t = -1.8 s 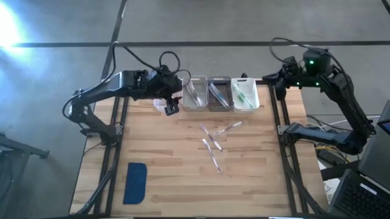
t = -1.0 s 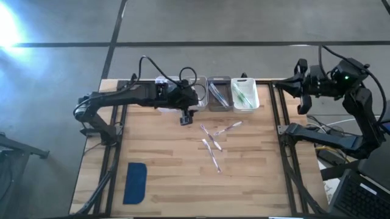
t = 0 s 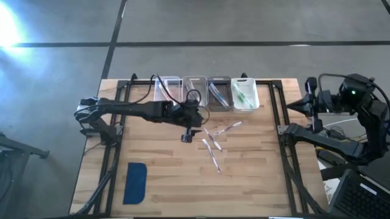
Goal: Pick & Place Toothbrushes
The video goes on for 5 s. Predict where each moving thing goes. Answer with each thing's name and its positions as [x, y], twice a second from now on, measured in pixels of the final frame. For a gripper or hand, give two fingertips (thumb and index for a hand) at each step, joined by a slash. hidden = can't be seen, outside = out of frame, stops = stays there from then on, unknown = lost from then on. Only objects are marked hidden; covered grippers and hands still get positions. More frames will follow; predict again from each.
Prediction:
wrapped purple toothbrush: [211, 156] [211, 156] [211, 156] [211, 156] [211, 156] [212, 156] [205, 146] [196, 113] [194, 93] stops
human hand: outside outside outside outside outside outside outside outside [172, 218]/[185, 215] [174, 213]/[185, 208] [177, 209]/[188, 202]
robot's left gripper: [203, 118]/[202, 129] [210, 139]/[205, 149] [219, 150]/[212, 158] [215, 153]/[208, 160] [214, 154]/[207, 160] [212, 156]/[210, 158] [203, 150]/[202, 150] [199, 117]/[198, 118] [193, 89]/[192, 89] stops
robot's right gripper: [286, 105]/[286, 105] [295, 111]/[295, 111] stops

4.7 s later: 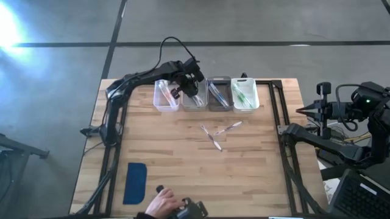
human hand: [175, 210]/[185, 203] [178, 208]/[190, 201] [182, 207]/[194, 198] [174, 213]/[186, 205] [169, 218]/[179, 210] outside outside outside outside outside outside
robot's left gripper: [192, 91]/[192, 91] [194, 93]/[193, 93] [199, 90]/[197, 91] [199, 86]/[197, 89] [197, 75]/[195, 78] [197, 73]/[198, 77] [201, 82]/[202, 86] [202, 84]/[204, 86] [222, 85]/[224, 87] [220, 90]/[221, 91] [217, 109]/[217, 112]

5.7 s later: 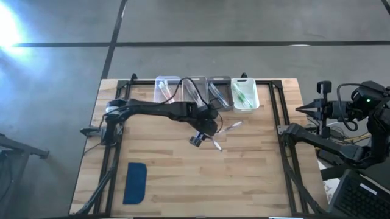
wrapped purple toothbrush: [211, 138] [211, 138] [211, 139] [211, 139] [203, 118] [196, 89] [195, 85] [195, 89] [196, 92] stops
human hand: outside outside outside outside outside outside [179, 218]/[188, 215] [183, 218]/[195, 213] [186, 217]/[198, 210] stops
robot's left gripper: [213, 131]/[210, 137] [217, 140]/[212, 146] [216, 143]/[212, 148] [212, 145]/[211, 146] [205, 128]/[204, 129] [204, 93]/[203, 94] [199, 84]/[198, 85] [197, 96]/[196, 97] [199, 97]/[197, 98] [201, 96]/[198, 98] [202, 88]/[198, 92]

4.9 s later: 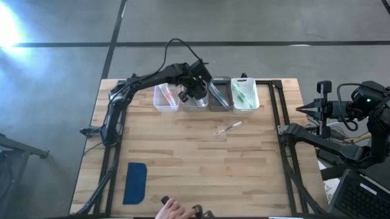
robot's left gripper: [202, 90]/[198, 94] [202, 80]/[201, 85] [195, 70]/[196, 76] [178, 68]/[180, 74] [166, 75]/[168, 81] [168, 76]/[170, 82] [168, 76]/[170, 82] [171, 81]/[173, 87] [170, 79]/[173, 85] [169, 75]/[172, 81] [169, 75]/[172, 81]
robot's right gripper: [295, 109]/[295, 109] [295, 109]/[295, 109] [295, 109]/[295, 109] [291, 98]/[291, 98] [270, 85]/[270, 85] [256, 101]/[256, 99] [247, 110]/[245, 104] [238, 120]/[236, 114] [239, 126]/[237, 122] [235, 127]/[233, 122] [237, 128]/[235, 125]

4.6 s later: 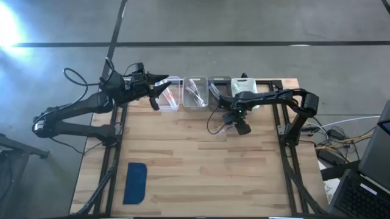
wrapped purple toothbrush: [229, 128] [229, 128] [229, 128] [229, 130] [229, 133] [229, 135] [222, 126] [221, 96] [222, 88] stops
robot's left gripper: [169, 75]/[172, 81] [169, 75]/[172, 81] [169, 75]/[172, 81] [169, 75]/[172, 81] [169, 75]/[172, 81] [169, 75]/[171, 81] [169, 76]/[172, 81] [173, 76]/[175, 81] [191, 78]/[192, 83] [211, 79]/[211, 87] [224, 86]/[222, 94]
robot's right gripper: [236, 127]/[233, 122] [236, 126]/[235, 123] [231, 120]/[230, 116] [233, 128]/[230, 122] [235, 131]/[232, 127] [235, 134]/[234, 134] [227, 129]/[227, 129] [223, 103]/[223, 103] [222, 96]/[222, 96] [222, 96]/[222, 96] [222, 92]/[222, 92]

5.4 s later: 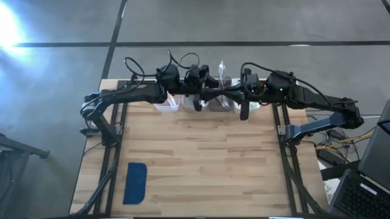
wrapped purple toothbrush: [222, 84] [217, 78] [205, 66] [195, 70] [195, 75] [195, 84] [195, 91] stops
robot's left gripper: [226, 84]/[225, 91] [226, 84]/[225, 85] [209, 66]/[209, 66] [194, 69]/[195, 68] [193, 74]/[193, 73] [193, 79]/[194, 79] [193, 88]/[194, 88] [191, 90]/[192, 89] [189, 89]/[192, 87] [189, 90]/[196, 87] [192, 87]/[199, 84]
robot's right gripper: [222, 91]/[222, 91] [223, 93]/[223, 90] [246, 88]/[249, 80] [276, 87]/[279, 79] [284, 86]/[287, 78] [283, 89]/[286, 81] stops

